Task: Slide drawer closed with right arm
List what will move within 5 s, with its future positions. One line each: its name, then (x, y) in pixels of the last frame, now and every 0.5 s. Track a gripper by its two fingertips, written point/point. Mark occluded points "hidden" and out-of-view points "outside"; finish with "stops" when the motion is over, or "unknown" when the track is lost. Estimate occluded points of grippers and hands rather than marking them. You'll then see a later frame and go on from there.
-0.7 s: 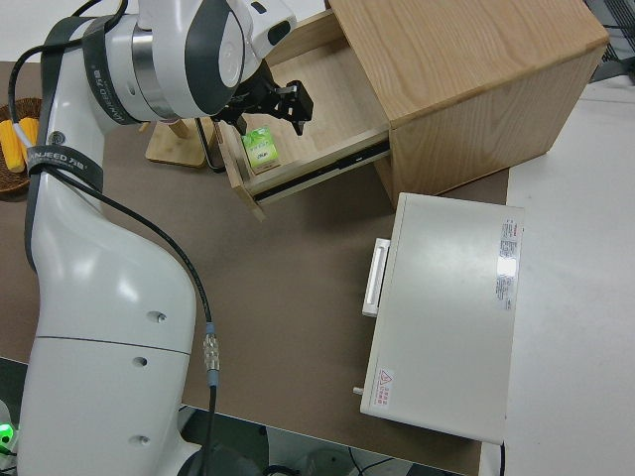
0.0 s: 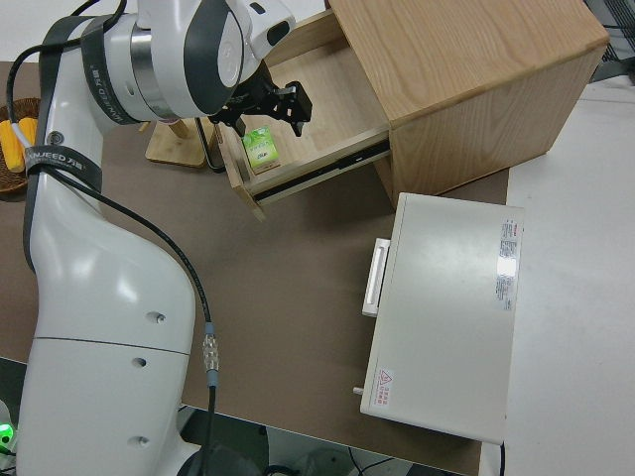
wooden drawer with black handle: (290, 112) (290, 112) (290, 112) (290, 112) (290, 112) (290, 112) (290, 112) (290, 112) (291, 111) (302, 107) (313, 102)
small green box: (260, 150) (260, 150) (260, 150) (260, 150) (260, 150) (260, 150) (260, 150) (260, 150) (262, 149) (273, 144) (285, 139)
black robot gripper: (242, 136)/(299, 136) (242, 132)/(288, 137) (242, 129)/(278, 139) (234, 127)/(260, 140) (194, 129)/(210, 138) (154, 132)/(161, 137) (144, 149)/(155, 151) (145, 167)/(162, 166) (160, 171)/(180, 168) (186, 164)/(206, 162) (211, 157)/(232, 156)

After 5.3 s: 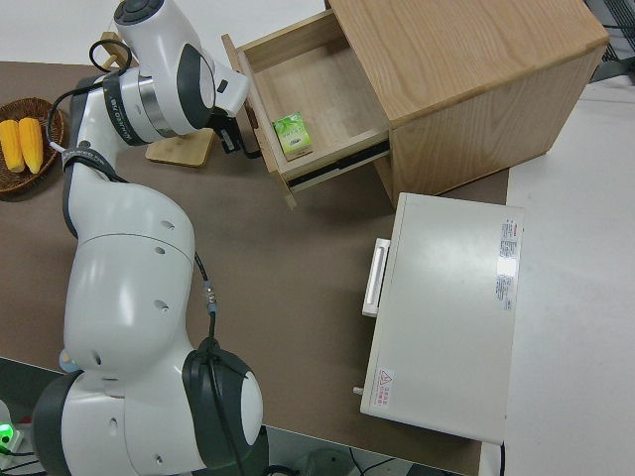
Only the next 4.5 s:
wooden drawer with black handle: (320, 99) (351, 87) (381, 74) (407, 64) (416, 60) (423, 58) stops
black robot gripper: (228, 153)/(249, 152) (264, 146)/(285, 143) (301, 139)/(321, 134) (331, 134)/(351, 127) (336, 133)/(357, 124) (327, 134)/(347, 124) (289, 141)/(306, 129) (258, 145)/(275, 134) (244, 145)/(268, 141) (229, 145)/(260, 148)

